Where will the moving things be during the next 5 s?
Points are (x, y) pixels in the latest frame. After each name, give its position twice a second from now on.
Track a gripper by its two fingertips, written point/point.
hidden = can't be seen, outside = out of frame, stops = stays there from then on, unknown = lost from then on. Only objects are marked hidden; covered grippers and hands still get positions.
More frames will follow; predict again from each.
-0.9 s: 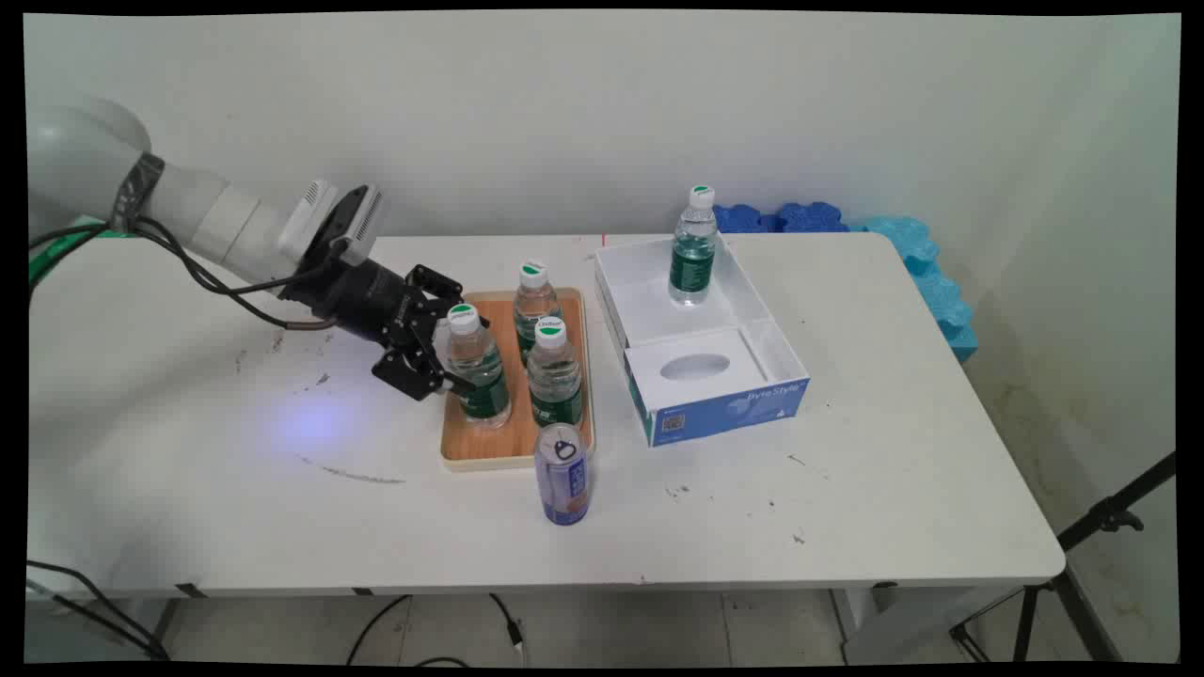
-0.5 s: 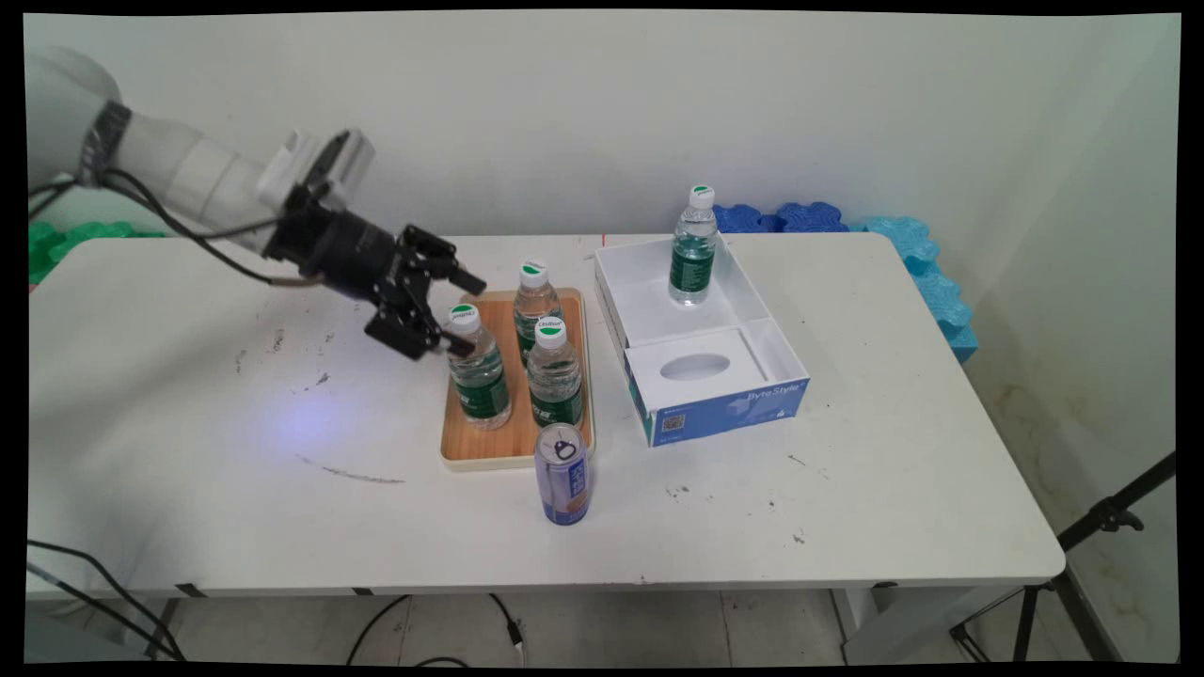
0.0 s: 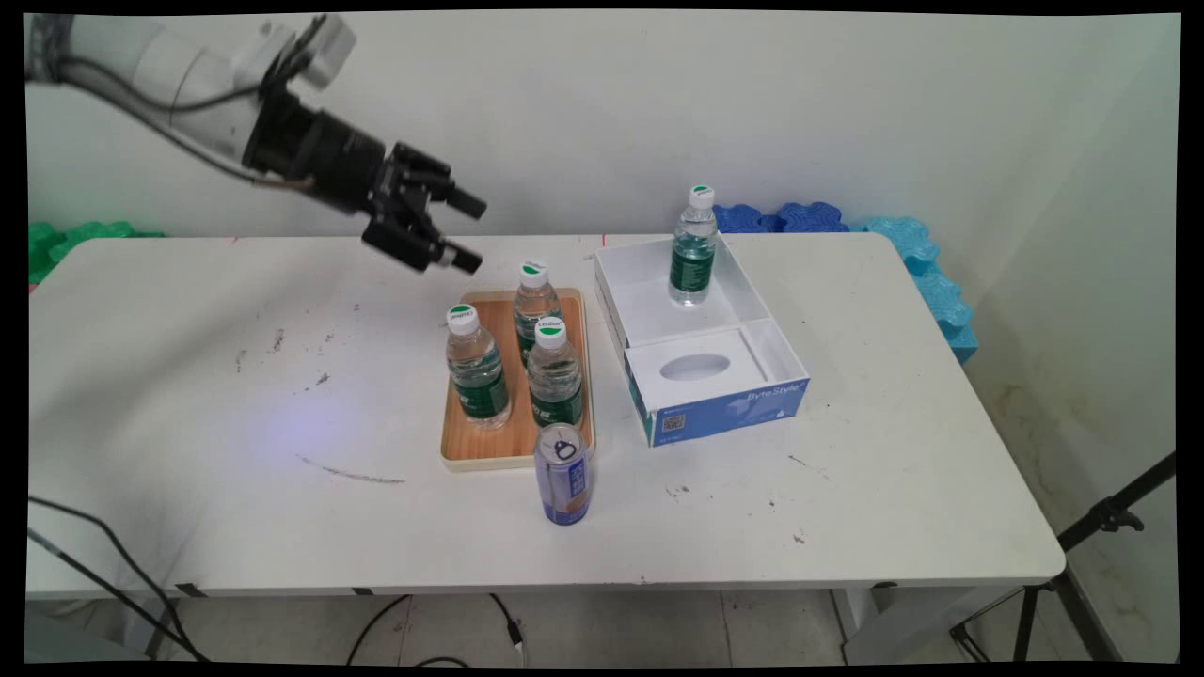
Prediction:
clear water bottle with green label: (692, 250) (692, 250) (692, 250) (692, 250) (692, 250) (692, 250) (692, 250) (695, 244) (667, 203) (592, 177) (501, 200)
black robot gripper: (476, 265)/(482, 211) (543, 191)/(534, 147) (589, 181)/(575, 139) (632, 178)/(614, 138) (664, 221)/(645, 180) (693, 241)/(675, 202) (707, 251)/(690, 216) (712, 246)/(701, 219) (684, 205)/(675, 181) (606, 178)/(600, 153) (510, 202)/(509, 174)

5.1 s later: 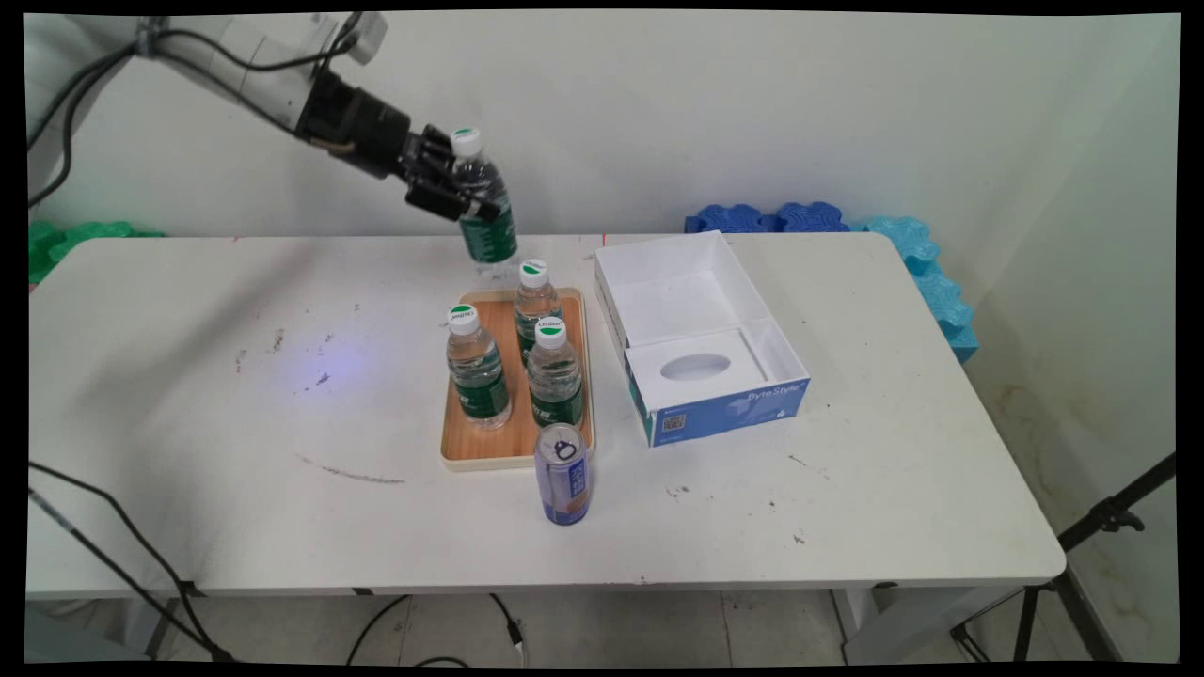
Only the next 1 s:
clear water bottle with green label: (484, 213) (472, 252) (476, 280)
black robot gripper: (493, 214)/(493, 186) (482, 256)/(484, 228) (485, 284)/(487, 256)

